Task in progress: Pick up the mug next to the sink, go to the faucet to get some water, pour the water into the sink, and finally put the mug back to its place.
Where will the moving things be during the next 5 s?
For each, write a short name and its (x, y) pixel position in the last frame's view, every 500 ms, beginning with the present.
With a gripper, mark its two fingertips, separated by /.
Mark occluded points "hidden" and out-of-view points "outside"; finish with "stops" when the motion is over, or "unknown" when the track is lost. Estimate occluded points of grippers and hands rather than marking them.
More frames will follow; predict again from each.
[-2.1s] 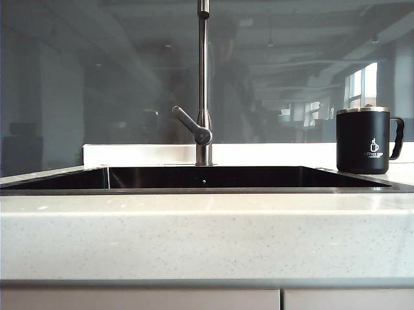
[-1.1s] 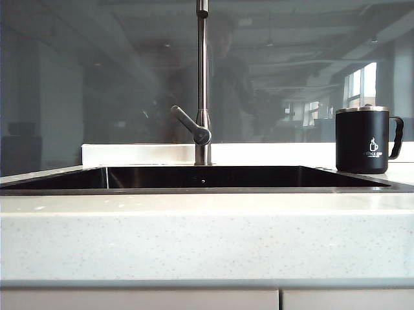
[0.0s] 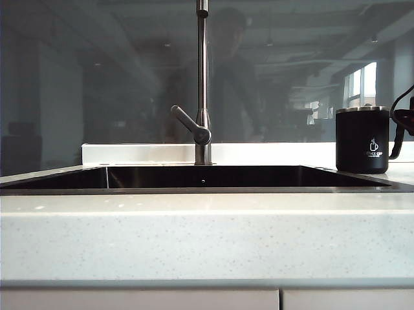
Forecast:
black mug: (365, 140) (369, 140) (368, 137) (359, 123) (266, 81) (206, 49) stops
robot's left gripper: outside outside outside outside (93, 110)/(95, 109) (152, 119)/(163, 107) (174, 113)/(191, 102) (179, 104)/(190, 95) (183, 105)/(191, 95) stops
robot's right gripper: (405, 122)/outside (397, 134)/outside (396, 131)/(405, 132) (394, 126)/(397, 127) (283, 82)/(285, 83) (237, 55)/(239, 56) (237, 51)/(239, 52) stops

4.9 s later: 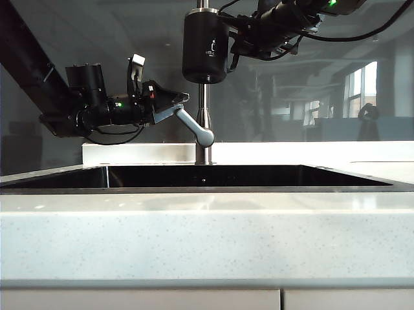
black mug: (207, 46) (207, 47) (207, 49) (208, 50) (227, 58) (257, 69) (284, 69) (290, 58) (281, 50) (272, 37) (284, 47)
robot's left gripper: (185, 106)/(190, 96) (180, 109)/(188, 104) (175, 113)/(186, 109) (168, 115)/(183, 112) (167, 110)/(182, 108) (167, 110)/(181, 108) (167, 110)/(181, 108) (167, 113)/(182, 110) (168, 119)/(182, 116) (168, 119)/(182, 116) (172, 114)/(180, 108)
robot's right gripper: (236, 51)/(238, 51) (236, 52)/(238, 53) (236, 53)/(238, 54) (236, 54)/(238, 55) (243, 55)/(245, 55) (265, 49)/(267, 47) (275, 39)/(276, 37) (274, 31)/(274, 28) (264, 25)/(263, 23) (277, 7)/(278, 4) (309, 39)/(311, 39)

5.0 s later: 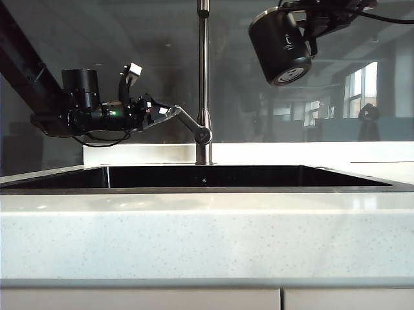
black mug: (282, 45) (326, 79) (370, 110) (386, 119) (386, 124) (379, 131) (373, 137) stops
robot's left gripper: (171, 114)/(180, 109) (151, 91)/(151, 83) (150, 87)/(147, 73) (152, 88)/(148, 71) (160, 92)/(157, 72) (161, 92)/(158, 72) (161, 94)/(157, 74) (160, 95)/(156, 75) (159, 95)/(155, 75) (159, 94)/(155, 75) (151, 79)/(151, 79)
robot's right gripper: (307, 39)/(310, 39) (354, 79)/(356, 79) (404, 107)/(407, 107) outside outside outside (403, 130)/(405, 130) (400, 130)/(406, 131) (403, 130)/(413, 131) (409, 124)/outside outside

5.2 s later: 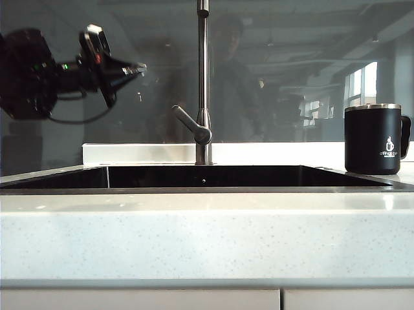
robot's left gripper: (145, 67)/(144, 66) outside outside outside outside outside outside outside outside outside outside
robot's right gripper: outside outside outside (412, 3)/(413, 4) outside outside outside outside outside stops

